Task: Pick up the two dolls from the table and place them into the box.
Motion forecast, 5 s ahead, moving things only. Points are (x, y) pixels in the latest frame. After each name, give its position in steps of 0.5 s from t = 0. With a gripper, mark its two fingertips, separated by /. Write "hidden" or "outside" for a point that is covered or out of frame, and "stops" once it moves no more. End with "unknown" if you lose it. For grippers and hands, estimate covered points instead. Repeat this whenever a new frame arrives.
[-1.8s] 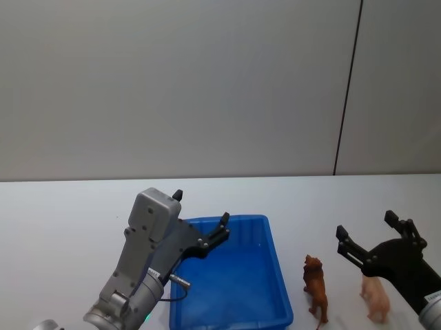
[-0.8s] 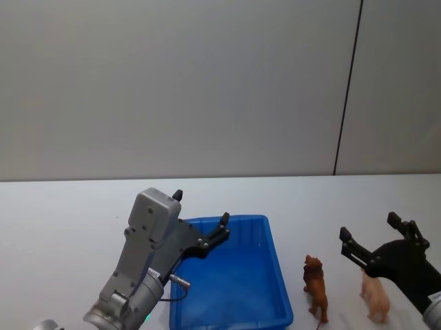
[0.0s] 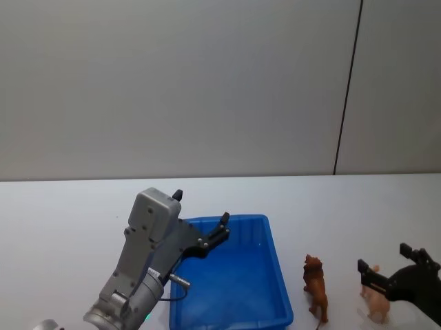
pink toy pig: (375, 294) (375, 294) (375, 293) (370, 275) (358, 256) (315, 244) (257, 275) (219, 297) (214, 300) stops
robot's right gripper: (360, 265)/(399, 248) (353, 292)/(391, 277) (354, 307)/(383, 297) (364, 301)/(378, 296) (352, 271)/(366, 264) (309, 257)/(322, 248) (261, 259)/(275, 248) (241, 257)/(270, 235) (265, 247)/(299, 225) (285, 265)/(320, 245) (300, 286)/(336, 268)

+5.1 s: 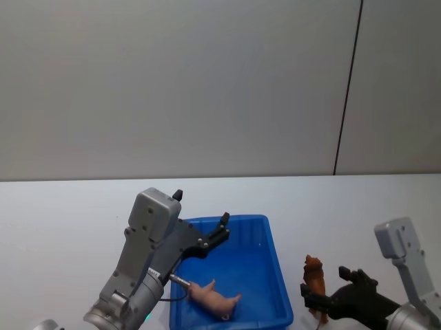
brown toy lion: (316, 287) (316, 287) (320, 283) (296, 275) (271, 266) (247, 257) (215, 271) stops
robot's left gripper: (179, 193)/(223, 215) (179, 193)/(223, 215) (179, 193)/(223, 215) (179, 193)/(223, 215) (179, 193)/(223, 215) (179, 193)/(223, 215) (179, 193)/(223, 215) (179, 193)/(223, 215) (173, 196)/(217, 218) (132, 217)/(178, 235) (103, 255)/(149, 268)
robot's right gripper: (302, 289)/(338, 272) (306, 306)/(334, 294) (314, 303)/(325, 299) (320, 274)/(329, 270) (294, 245)/(303, 240) (255, 257)/(268, 249) (244, 262)/(272, 243) (277, 259)/(311, 238) (299, 262)/(333, 242) (305, 263)/(340, 243) (307, 263)/(341, 243)

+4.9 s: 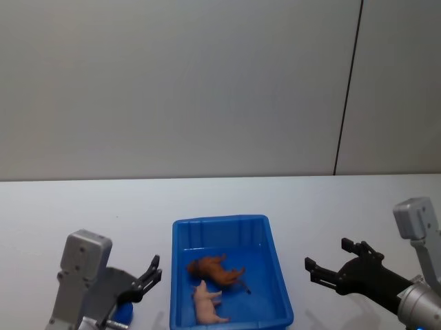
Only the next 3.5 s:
blue rubber duck: (118, 309) (118, 309) (118, 309) (120, 291) (121, 272) (128, 249) (187, 239) (245, 299)
robot's left gripper: (107, 247)/(152, 261) (95, 284)/(140, 295) (91, 297)/(135, 307) (105, 301)/(133, 308) (109, 291)/(130, 296) (123, 243)/(140, 248) (171, 220)/(198, 231) (188, 215)/(229, 234)

